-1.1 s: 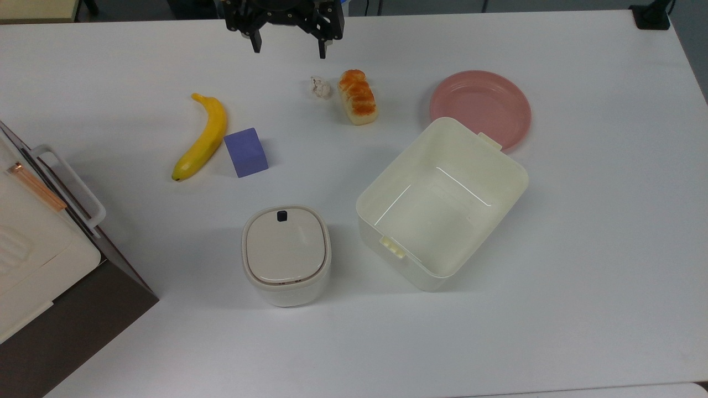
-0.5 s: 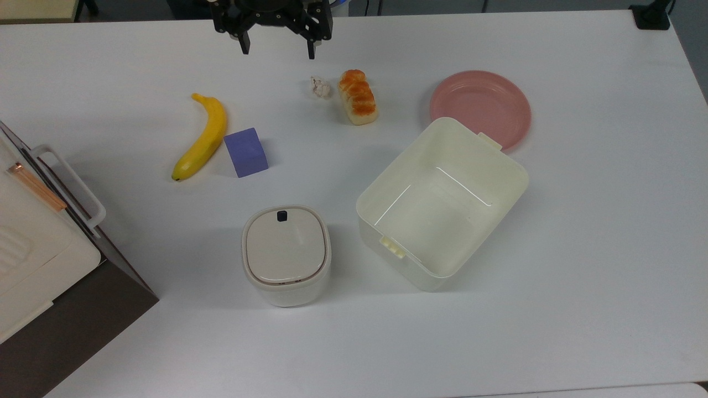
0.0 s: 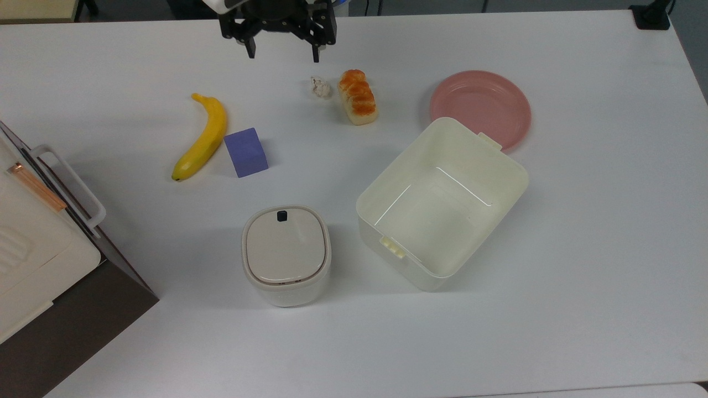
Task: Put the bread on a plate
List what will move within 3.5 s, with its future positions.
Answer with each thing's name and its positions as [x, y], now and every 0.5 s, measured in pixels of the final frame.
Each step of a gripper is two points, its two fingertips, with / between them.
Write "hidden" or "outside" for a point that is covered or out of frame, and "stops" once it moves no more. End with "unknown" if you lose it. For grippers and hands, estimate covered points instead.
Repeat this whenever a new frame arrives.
golden bread roll: [357, 97] [357, 97] [357, 97] [358, 97] [379, 90] [414, 79] [472, 90] [470, 115]
gripper: [255, 53]/[314, 58] [307, 79]/[360, 81] [327, 85]/[374, 84] [342, 100]/[384, 94] [357, 104]/[373, 102] [407, 86]/[428, 85] [463, 95]/[491, 96] [462, 96]/[509, 95]

